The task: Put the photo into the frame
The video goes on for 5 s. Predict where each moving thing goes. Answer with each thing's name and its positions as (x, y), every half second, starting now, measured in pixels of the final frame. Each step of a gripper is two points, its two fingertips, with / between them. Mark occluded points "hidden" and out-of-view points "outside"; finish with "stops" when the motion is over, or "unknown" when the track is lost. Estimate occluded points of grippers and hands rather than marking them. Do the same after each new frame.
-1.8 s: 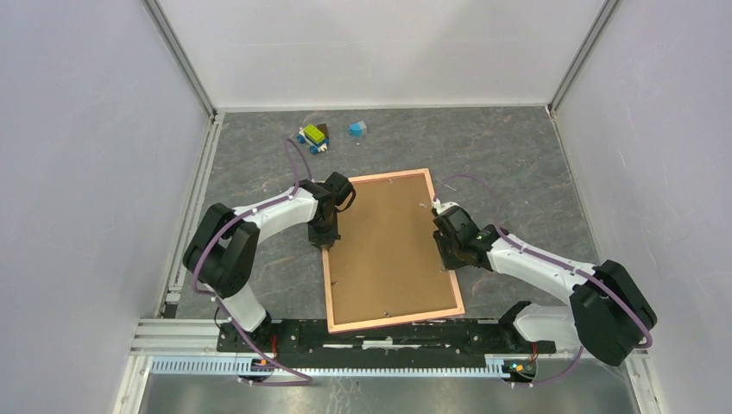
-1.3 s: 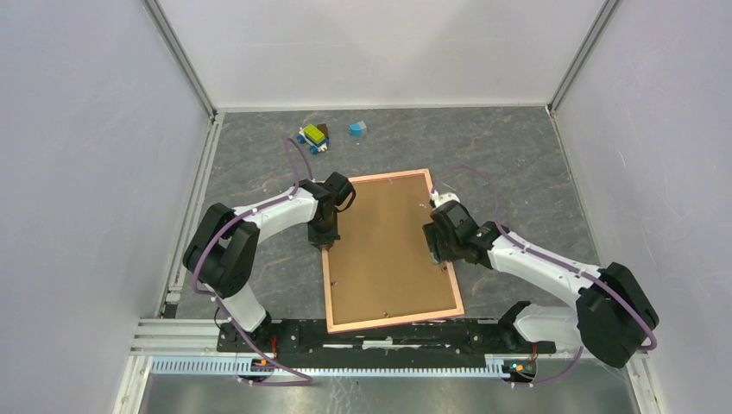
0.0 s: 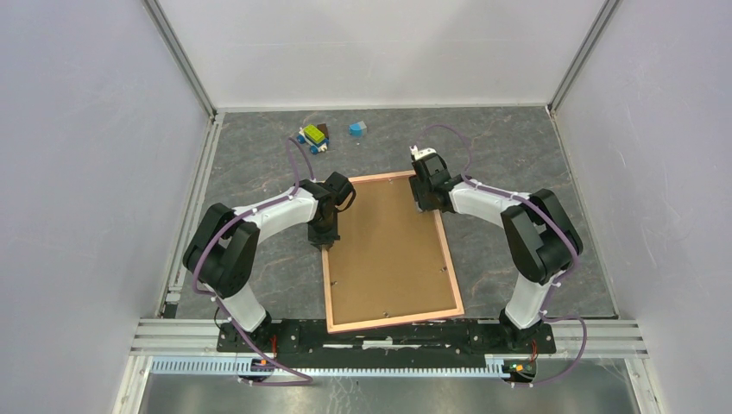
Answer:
pink picture frame: (384, 247) (384, 247) (384, 247) (384, 247) (384, 247) (384, 247) (384, 247) (383, 244) (380, 237) (380, 232) (380, 228)
robot's left gripper: (325, 249)/(325, 249) (325, 249)/(325, 249) (325, 249)/(325, 249) (325, 249)/(325, 249) (326, 248)/(326, 248) (326, 248)/(326, 248) (326, 248)/(326, 248) (325, 247)/(325, 247) (307, 208)/(331, 213) (321, 284)/(343, 265) (346, 301)/(350, 293)
robot's right gripper: (424, 204)/(438, 200) (432, 203)/(436, 202) (425, 206)/(437, 204) (416, 203)/(431, 200) (420, 200)/(439, 196) (428, 203)/(442, 200) (428, 203)/(438, 201) (433, 203)/(439, 202) (439, 207)/(459, 204) (445, 213)/(465, 209) (445, 212)/(464, 209)

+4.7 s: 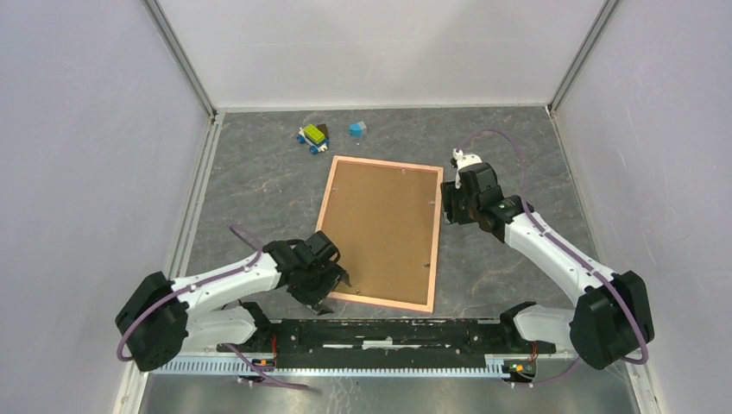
pink picture frame: (380, 230) (380, 226) (380, 223) (381, 220) (381, 220) (381, 220) (382, 220) (383, 220) (393, 208) (408, 194) (414, 181)
robot's left gripper: (333, 309)/(348, 286) (345, 295)/(349, 288) (316, 255)/(322, 253) (313, 249)/(313, 249) (328, 239)/(352, 241) (384, 258)/(410, 277) (411, 256)/(431, 282) (405, 252)/(411, 266) (419, 234)/(422, 240) (429, 188)/(435, 194) (382, 160)/(388, 158)
robot's right gripper: (445, 213)/(464, 210) (445, 213)/(465, 209) (441, 196)/(461, 191) (440, 193)/(459, 191) (455, 211)/(472, 214) (450, 221)/(461, 226) (456, 223)/(456, 223) (460, 218)/(460, 218) (475, 154)/(503, 164) (555, 108)/(603, 123) (541, 133)/(587, 145)

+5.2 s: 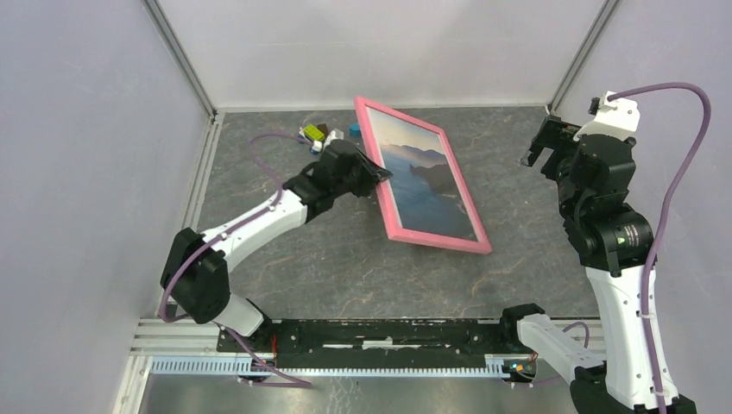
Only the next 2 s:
pink picture frame: (419, 177) (456, 177) (472, 168) (475, 174) (474, 175)
robot's left gripper: (386, 178)/(390, 174) (436, 199)/(438, 194) (464, 199)/(465, 194) (467, 220)/(476, 197) (437, 227)/(456, 203)
robot's right gripper: (538, 137)/(583, 150) (525, 145)/(569, 154) (526, 154)/(570, 162) (528, 156)/(572, 165) (526, 167)/(572, 171)

